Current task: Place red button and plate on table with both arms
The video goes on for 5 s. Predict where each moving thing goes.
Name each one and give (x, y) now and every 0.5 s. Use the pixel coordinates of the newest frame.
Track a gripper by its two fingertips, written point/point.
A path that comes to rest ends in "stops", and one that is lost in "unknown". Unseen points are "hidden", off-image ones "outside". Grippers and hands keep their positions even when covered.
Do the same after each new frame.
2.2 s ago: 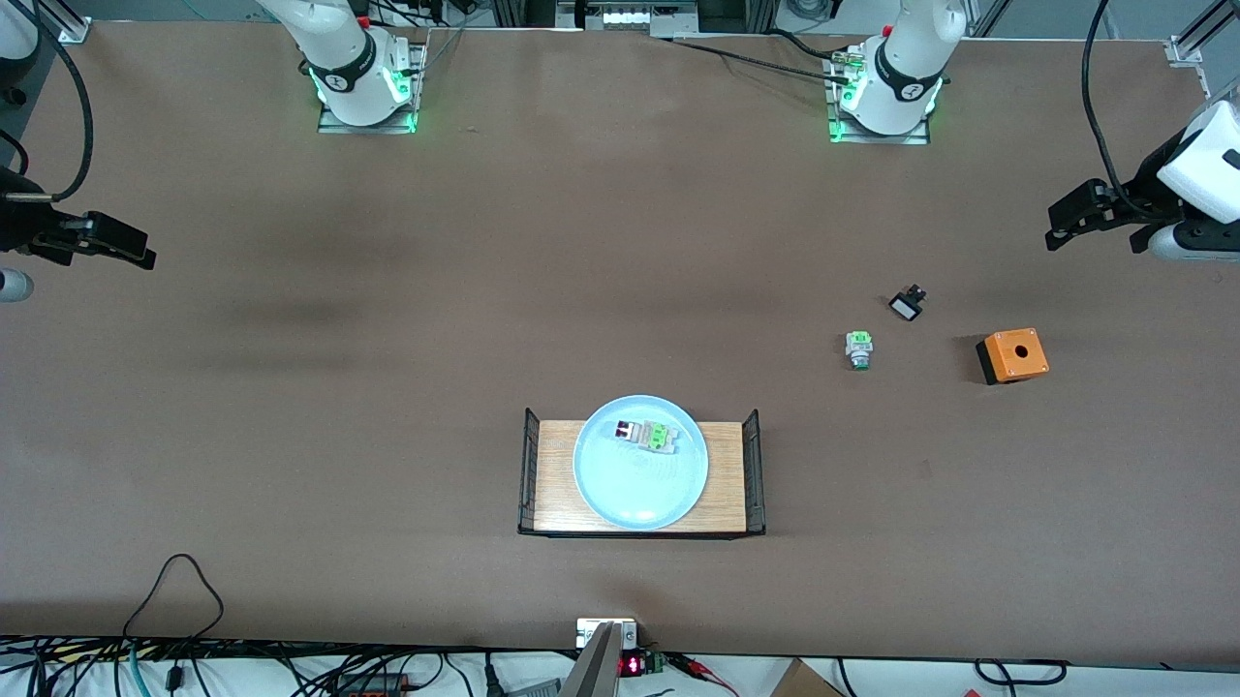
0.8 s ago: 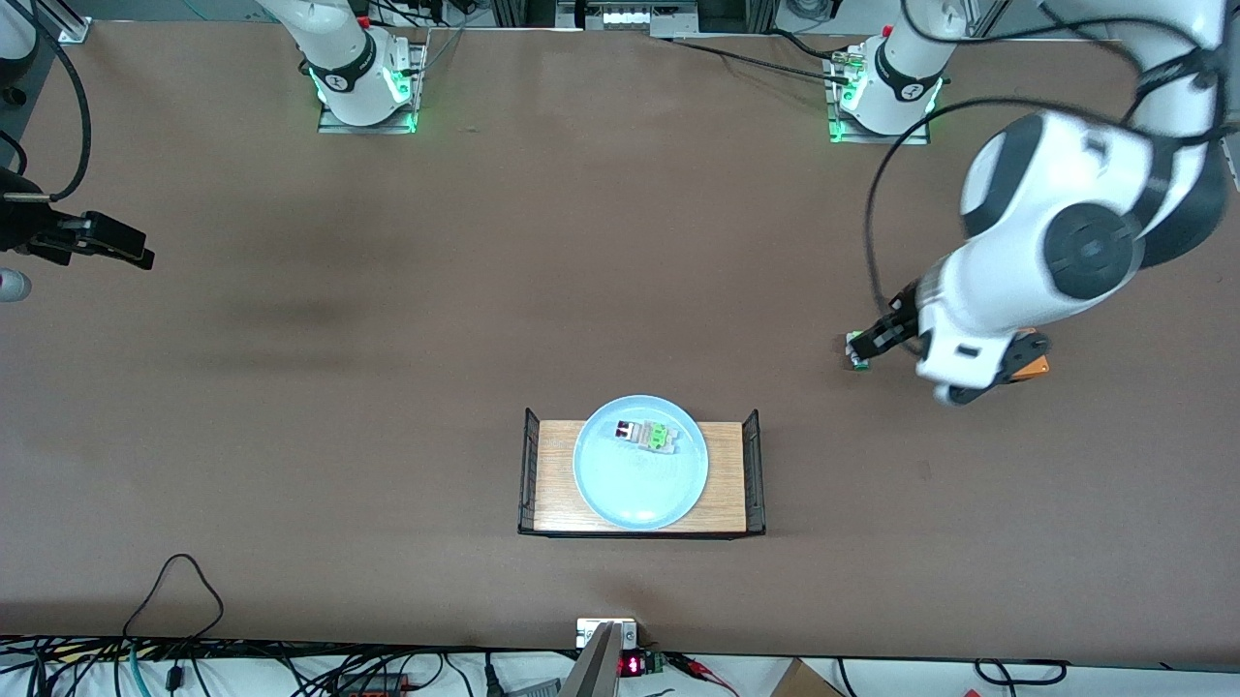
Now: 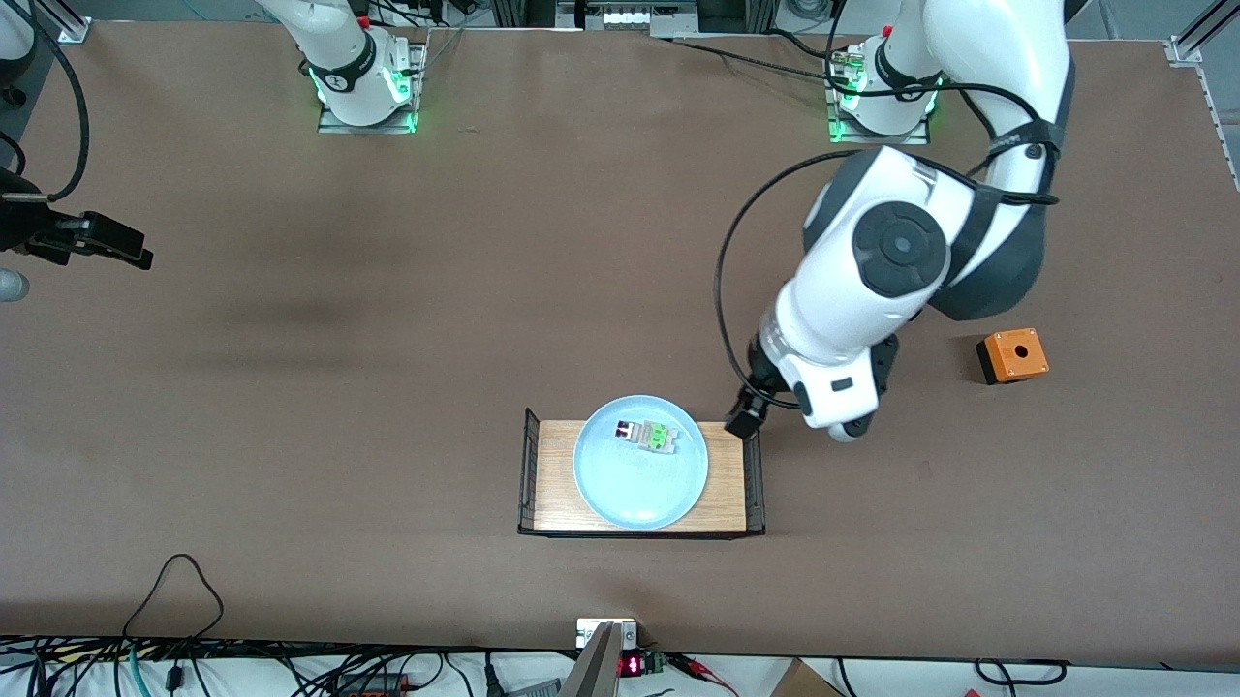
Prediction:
red button with white and green body: (647, 436) (647, 436) (647, 436) (647, 436) (654, 433) (665, 430) (718, 427) (828, 424) (928, 420) (956, 419) (955, 419)
robot's left gripper: (731, 420)/(759, 362) (665, 427)/(692, 372) (644, 457)/(668, 406) (645, 469)/(670, 419) (651, 465)/(666, 436) (660, 466)/(671, 443) (715, 458)/(729, 434) (836, 458)/(856, 437) (928, 447)/(951, 433) (950, 442)/(972, 435) (945, 438)/(967, 436)
robot's right gripper: (70, 258)/(146, 262) (70, 258)/(146, 262) (70, 258)/(145, 262) (69, 259)/(145, 263) (68, 259)/(144, 263) (68, 259)/(144, 264) (67, 260)/(144, 265) (88, 263)/(164, 264) (187, 259)/(260, 264) (258, 261)/(327, 278) (356, 264)/(412, 295)

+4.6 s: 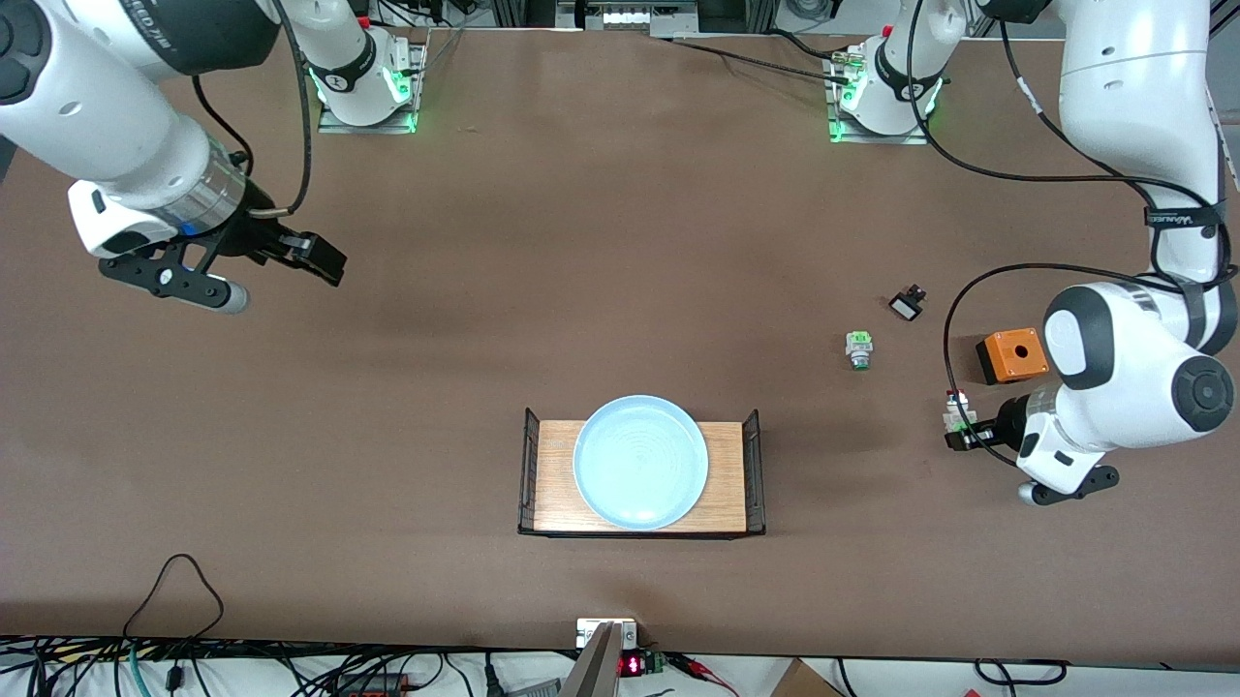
robot's left gripper: (951, 441)/(973, 435) (944, 438)/(965, 436) (938, 441)/(959, 439) (933, 452)/(975, 448) (962, 447)/(1014, 444) (1025, 392)/(1089, 392) (1074, 321)/(1149, 324) (1076, 263)/(1157, 270) (1082, 233)/(1166, 239) stops
robot's right gripper: (268, 259)/(335, 279) (378, 267)/(433, 299) (494, 298)/(540, 331) (542, 340)/(569, 384) (563, 367)/(581, 413) (574, 389)/(592, 434) (576, 393)/(593, 438) (582, 393)/(600, 436) (579, 385)/(600, 429) (581, 391)/(599, 427) (587, 404)/(595, 420)

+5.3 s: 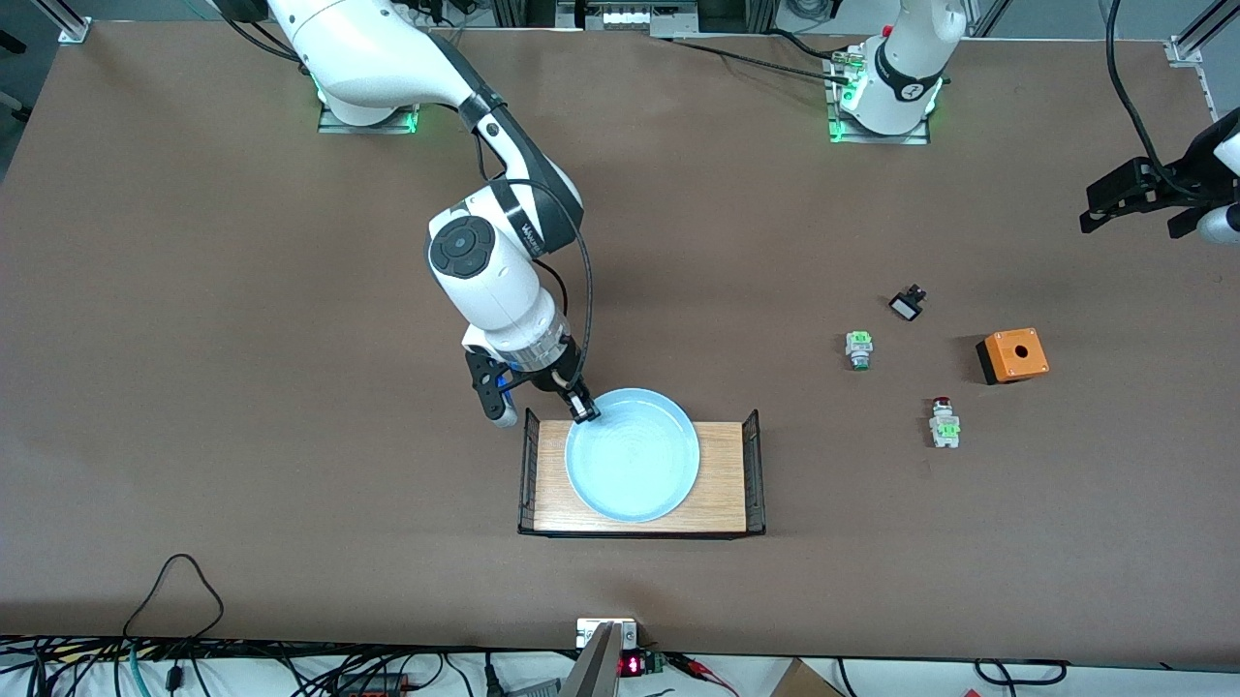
light blue plate: (632, 455) (625, 456) (599, 425) (504, 381) (386, 350) (324, 328) (312, 326) (321, 313) (332, 309) (341, 314) (343, 318)
robot's right gripper: (589, 409)/(593, 417) (596, 402)/(597, 403) (567, 374)/(568, 375) (447, 339)/(448, 340) (319, 320)/(321, 321) (253, 313)/(254, 313) (253, 317)/(255, 317) (264, 304)/(265, 304) (281, 304)/(282, 304) (275, 304)/(286, 304) (237, 309)/(283, 312)

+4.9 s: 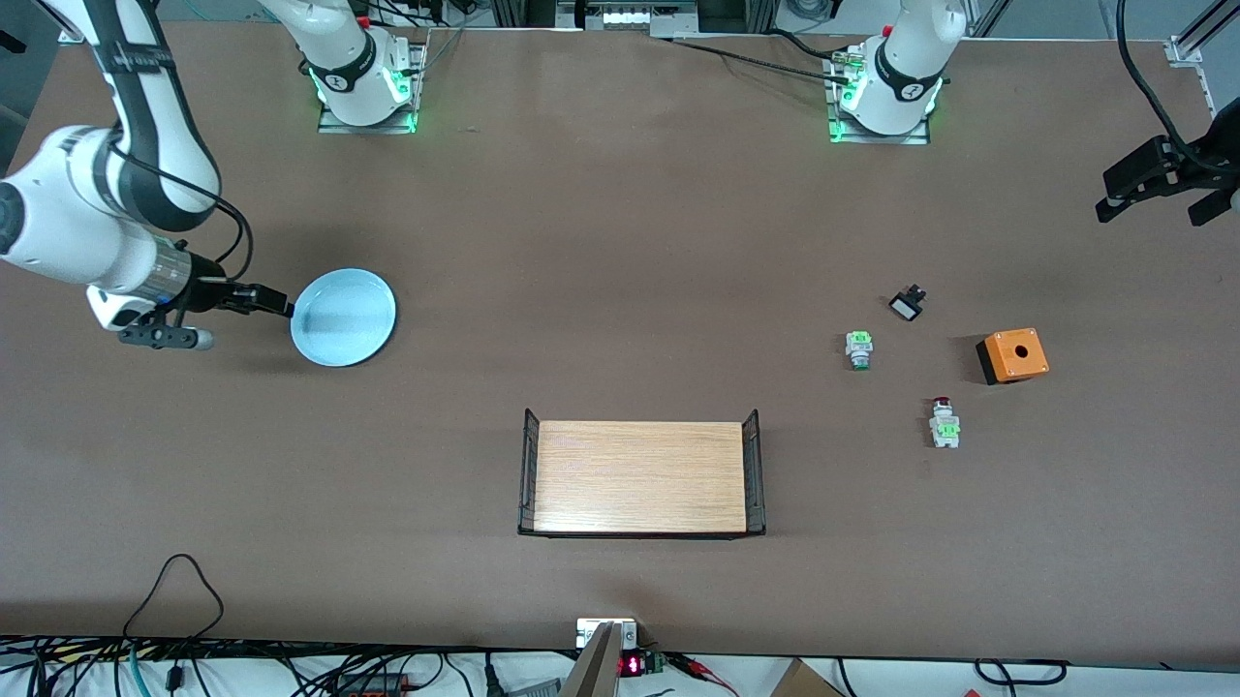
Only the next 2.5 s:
robot's right gripper: (248, 309)/(288, 311) (209, 302)/(267, 310) (154, 278)/(224, 288) (83, 264)/(155, 281) (78, 265)/(151, 276) (82, 242)/(155, 250)

